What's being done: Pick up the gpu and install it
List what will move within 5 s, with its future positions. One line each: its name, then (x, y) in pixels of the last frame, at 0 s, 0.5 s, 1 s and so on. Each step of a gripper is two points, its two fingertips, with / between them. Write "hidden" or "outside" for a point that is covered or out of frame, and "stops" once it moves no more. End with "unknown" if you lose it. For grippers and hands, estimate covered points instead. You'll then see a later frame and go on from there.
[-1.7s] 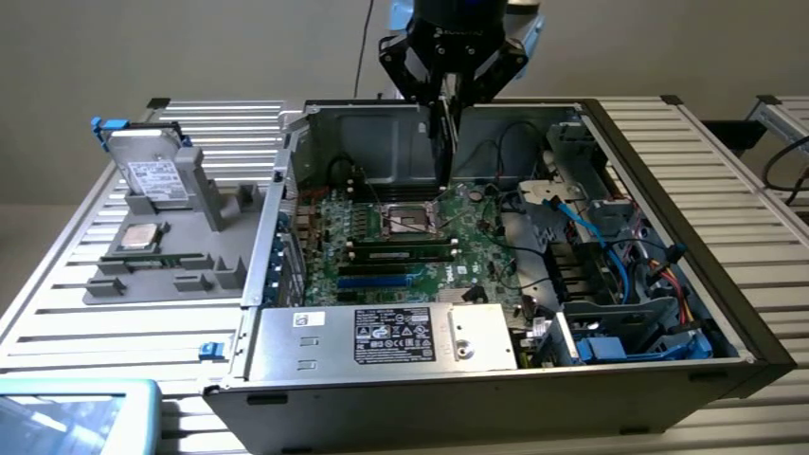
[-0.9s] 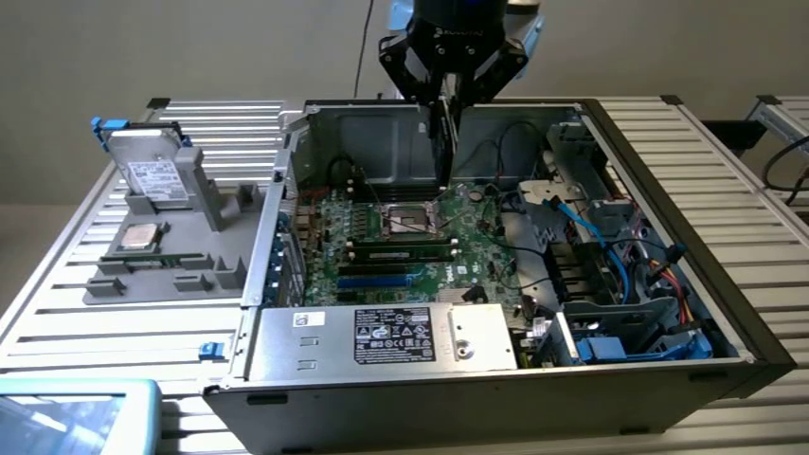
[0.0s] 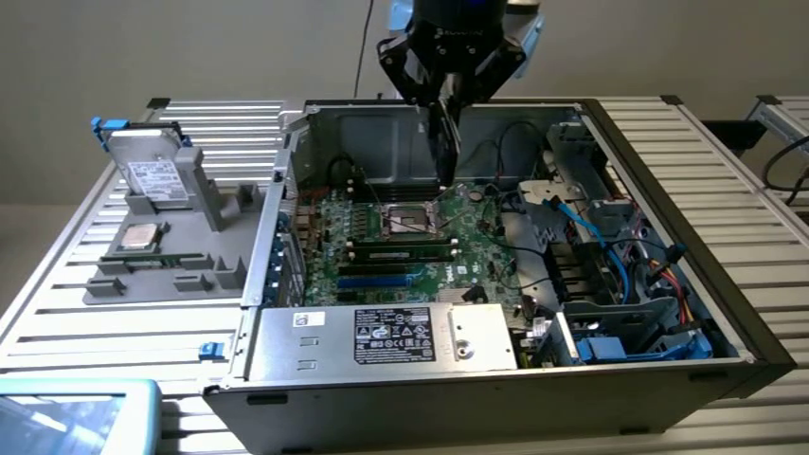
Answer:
graphics card: (442, 136) (441, 136) (439, 135) (437, 134) (435, 134) (433, 134) (430, 133) (427, 133) (424, 133) stops
gripper: (446, 129)/(430, 129) (444, 128)/(428, 130) (442, 128)/(427, 131) (441, 128)/(425, 132) (439, 128)/(424, 133) (437, 129)/(423, 134) (435, 129)/(423, 135) (433, 129)/(422, 136) stops

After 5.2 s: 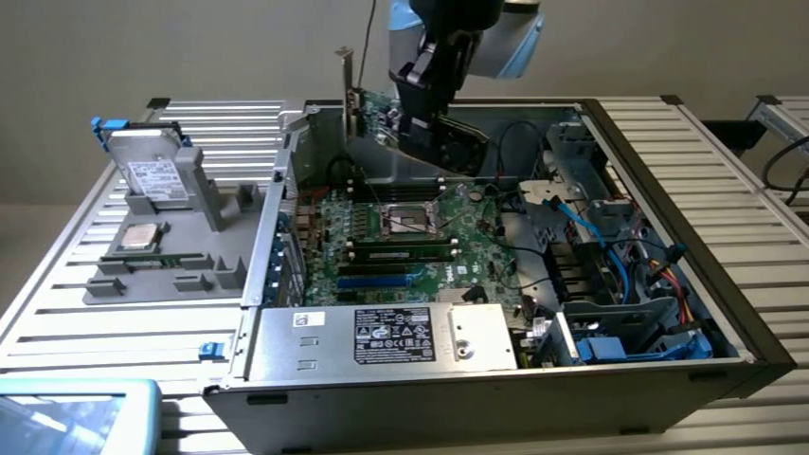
graphics card: (418, 131) (416, 133) (414, 134) (412, 136) (410, 137) (410, 138) (410, 139) (410, 141) (412, 143) stops
gripper: (428, 131)/(421, 140) (427, 132)/(421, 141) (426, 133)/(421, 142) (425, 134)/(422, 143) (424, 135)/(423, 145) (423, 136)/(424, 146) (423, 136)/(424, 146) (426, 136)/(427, 147) (431, 138)/(433, 148) stops

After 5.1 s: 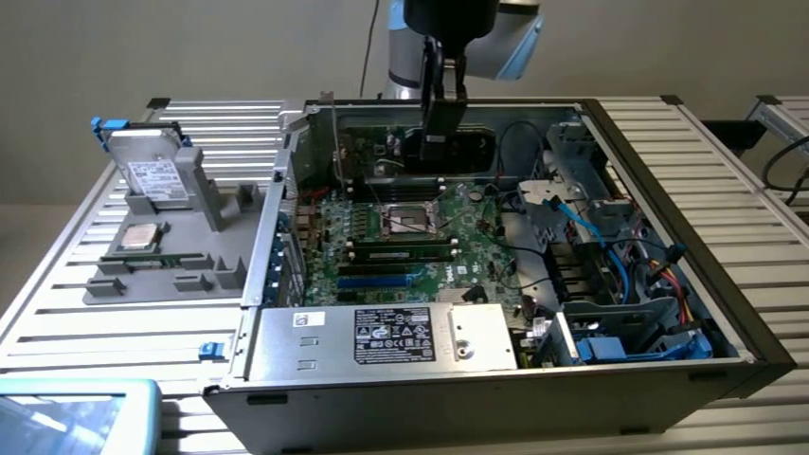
graphics card: (415, 149) (413, 151) (411, 154) (409, 156) (408, 158) (404, 162) (400, 166) (395, 170) (390, 174) (388, 178) (387, 182)
gripper: (429, 144)/(430, 155) (429, 146)/(430, 156) (429, 146)/(430, 157) (427, 148)/(428, 158) (424, 152)/(425, 162) (418, 156)/(419, 166) (413, 159)/(414, 170) (407, 163)/(408, 173) (405, 168)/(406, 178) (404, 173)/(404, 183) (403, 177)/(403, 188)

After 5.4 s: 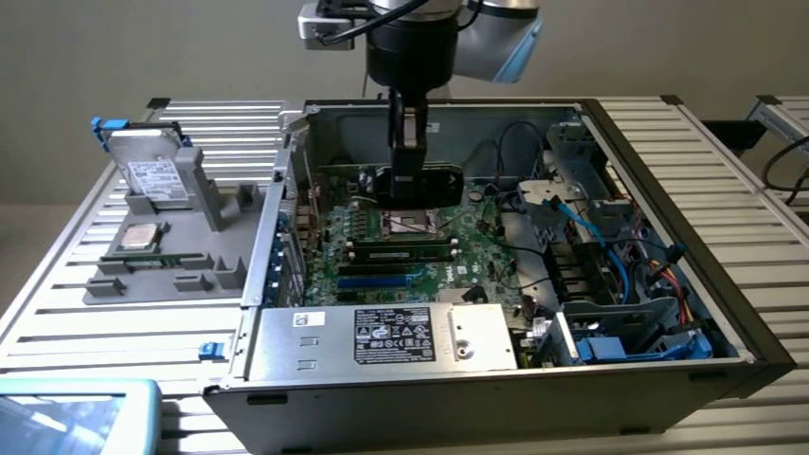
graphics card: (386, 186) (384, 195) (383, 204) (382, 214) (382, 224) (380, 230) (379, 238) (378, 243) (377, 248) (376, 253) (372, 254)
gripper: (401, 181)/(402, 191) (400, 188)/(400, 199) (399, 196)/(400, 207) (399, 209)/(400, 220) (399, 218)/(400, 230) (398, 225)/(398, 236) (396, 231)/(397, 242) (395, 237)/(396, 248) (395, 242)/(395, 254) (393, 248)/(393, 259) (387, 249)/(388, 261)

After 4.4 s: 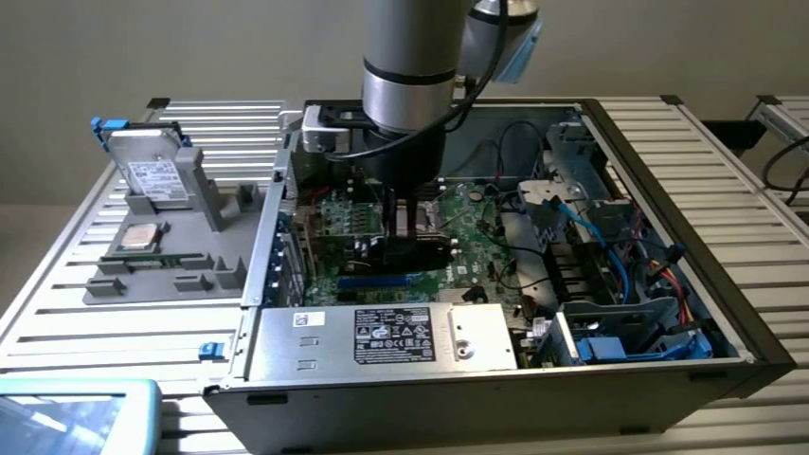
graphics card: (377, 253) (373, 254) (369, 255) (366, 256) (364, 257) stops
gripper: (394, 247)/(394, 258) (388, 249)/(388, 261) (387, 249)/(387, 261) (385, 252)/(385, 264) (382, 253)/(383, 264) stops

